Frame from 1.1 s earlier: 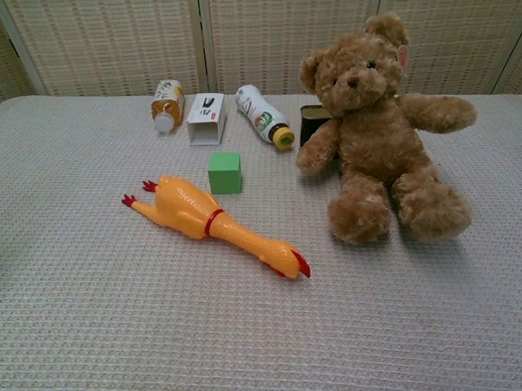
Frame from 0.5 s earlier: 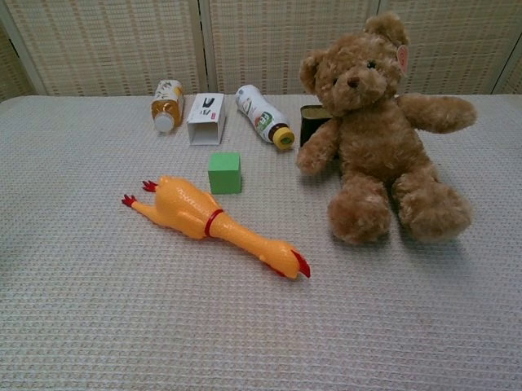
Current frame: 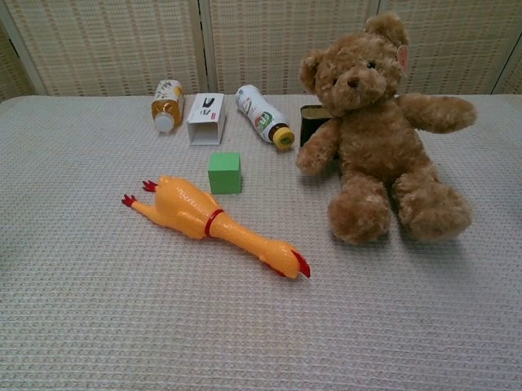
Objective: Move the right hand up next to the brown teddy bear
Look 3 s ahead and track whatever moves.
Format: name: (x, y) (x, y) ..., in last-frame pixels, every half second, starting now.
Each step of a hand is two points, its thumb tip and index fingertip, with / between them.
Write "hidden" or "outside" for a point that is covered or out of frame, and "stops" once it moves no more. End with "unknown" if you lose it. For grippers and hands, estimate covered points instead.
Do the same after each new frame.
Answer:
right robot hand: outside (478, 138)/(464, 95) (455, 135)/(446, 99) (448, 127)/(444, 97) (449, 125)/(450, 96) (447, 133)/(447, 105) (445, 132)/(445, 103)

